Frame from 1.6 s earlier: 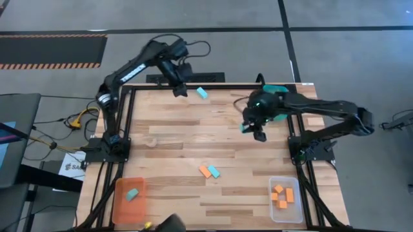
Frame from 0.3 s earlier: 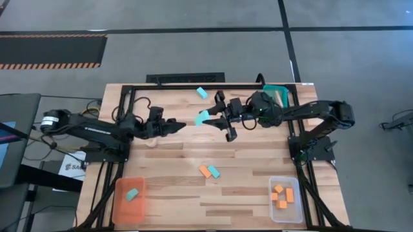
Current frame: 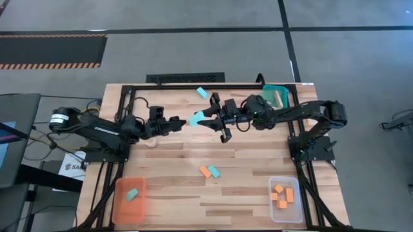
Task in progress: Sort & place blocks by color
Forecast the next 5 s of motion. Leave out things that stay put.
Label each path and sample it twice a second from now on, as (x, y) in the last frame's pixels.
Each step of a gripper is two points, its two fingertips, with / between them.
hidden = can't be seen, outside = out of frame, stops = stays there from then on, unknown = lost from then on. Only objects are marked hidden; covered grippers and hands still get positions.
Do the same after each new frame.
teal block: (196, 119) (194, 118) (191, 118) (191, 120) (185, 134) (147, 172) (129, 192) (133, 202) (139, 209) stops
robot's left gripper: (186, 122)/(180, 123) (188, 120)/(182, 122) (190, 118)/(185, 120) (188, 119)/(187, 120) (187, 125)/(186, 125) (145, 169)/(146, 170) (128, 186)/(129, 187) (132, 199)/(134, 202) (129, 201)/(131, 206) (166, 165)/(168, 170) (155, 140)/(160, 143)
robot's right gripper: (198, 121)/(197, 115) (193, 119)/(191, 113) (192, 120)/(190, 114) (192, 121)/(190, 114) (202, 126)/(196, 113) (212, 130)/(207, 119) (211, 132)/(206, 121) (211, 134)/(207, 123) (214, 145)/(209, 134) (213, 168)/(213, 160) (213, 164)/(214, 155)

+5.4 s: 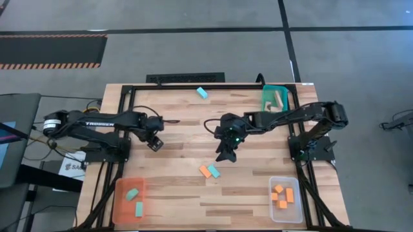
plain wooden block: hidden hidden (170, 137) (188, 134) (199, 143) (201, 146) (200, 147) (220, 139) hidden (269, 95) (270, 98)
robot's left gripper: (150, 138)/(155, 143) (149, 145)/(153, 150) (158, 148)/(159, 149) (195, 135)/(194, 136) (199, 149)/(198, 150) (201, 152)/(200, 153) (201, 152)/(199, 153) (200, 144)/(198, 145) (198, 143)/(198, 145) (198, 146)/(198, 149) (198, 147)/(198, 149)
robot's right gripper: (216, 161)/(216, 153) (217, 159)/(218, 151) (217, 145)/(218, 134) (209, 143)/(205, 128) (204, 153)/(197, 140) (203, 155)/(195, 142) (202, 152)/(198, 147) (220, 146)/(217, 140) (254, 111)/(255, 106) (271, 91)/(276, 88) (271, 85)/(278, 82)

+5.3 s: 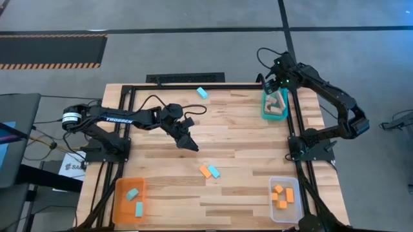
orange block: (205, 171) (205, 171) (205, 171) (205, 171) (205, 171) (206, 170) (205, 164) (202, 155) (199, 146) (201, 144) (210, 143)
robot's left gripper: (198, 147)/(198, 150) (196, 154)/(196, 160) (196, 155)/(193, 163) (206, 161)/(202, 169) (206, 166)/(199, 175) (205, 167)/(201, 174) (198, 164)/(197, 167) (194, 145)/(193, 147) (197, 144)/(195, 147) (198, 143)/(196, 145) (201, 142)/(198, 145)
robot's right gripper: (270, 86)/(278, 82) (250, 104)/(255, 100) (241, 132)/(244, 127) (241, 138)/(244, 132) (242, 138)/(244, 132) (242, 138)/(244, 133) (236, 140)/(237, 134) (213, 141)/(211, 133) (208, 150)/(205, 140) (201, 148)/(198, 137) (204, 145)/(203, 143)

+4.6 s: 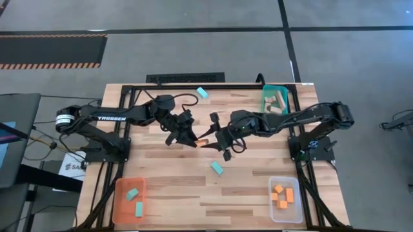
teal block: (217, 168) (217, 168) (217, 168) (217, 168) (217, 168) (217, 168) (217, 168) (217, 168) (211, 169) (182, 173) (155, 178)
orange block: (201, 143) (212, 143) hidden hidden hidden (281, 186) stops
robot's left gripper: (198, 143)/(196, 145) (200, 141)/(197, 146) (196, 133)/(196, 140) (197, 133)/(196, 140) (197, 132)/(196, 139) (199, 144)/(197, 151) (217, 158)/(211, 166) (220, 165)/(214, 171) (218, 168)/(215, 171) (189, 164)/(186, 168) (154, 178)/(153, 182)
robot's right gripper: (201, 147)/(198, 138) (209, 147)/(208, 145) (263, 175)/(263, 173) (290, 193)/(290, 191) (287, 190)/(290, 184) (282, 191)/(286, 184) (272, 182)/(275, 175) (276, 183)/(278, 176) (277, 183)/(279, 176) (276, 182)/(278, 175) (262, 174)/(264, 167)

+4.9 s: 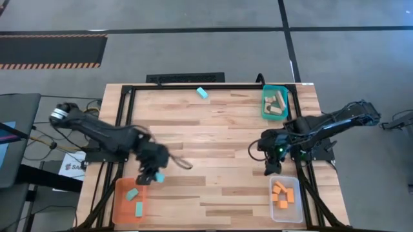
teal block: (158, 176) (144, 187) (132, 194) (129, 194) (136, 186) stops
teal wedge block: (132, 194) hidden hidden hidden (123, 198) stops
robot's left gripper: (159, 173)/(158, 177) (141, 188)/(140, 192) (137, 197)/(135, 201) (128, 190)/(125, 194) (135, 181)/(128, 196) (165, 141)/(167, 157) (174, 117)/(183, 129) (174, 113)/(183, 124) (187, 95)/(199, 98) (198, 94)/(211, 91) (197, 100)/(209, 94)
robot's right gripper: (266, 176)/(268, 169) (253, 167)/(255, 161) (250, 165)/(253, 159) (249, 162)/(251, 156) (247, 156)/(248, 149) (230, 128)/(234, 122) (208, 101)/(215, 98) (210, 99)/(216, 93) (234, 103)/(240, 95) (242, 103)/(247, 94) (246, 107)/(248, 97)

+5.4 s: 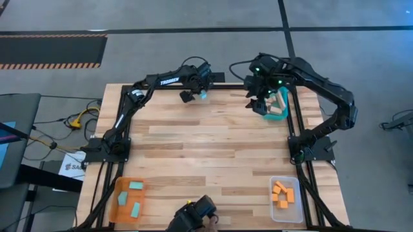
teal block: (202, 93) (198, 90) (191, 87) (171, 101) (147, 148) (135, 180) (134, 195) stops
robot's left gripper: (194, 98)/(205, 91) (195, 96)/(199, 93) (193, 86)/(197, 87) (173, 94)/(176, 98) (141, 140)/(143, 145) (128, 189)/(128, 193) (129, 192)/(129, 200) (129, 191)/(127, 203) (169, 144)/(169, 156) (175, 102)/(177, 109) (162, 94)/(162, 95)
robot's right gripper: (246, 109)/(247, 98) (248, 108)/(249, 97) (249, 108)/(250, 97) (241, 107)/(245, 99) (231, 129)/(237, 120) (229, 133)/(236, 124) (229, 129)/(236, 121) (234, 133)/(240, 123) (243, 126)/(246, 116) (248, 104)/(250, 98) (253, 106)/(254, 103)

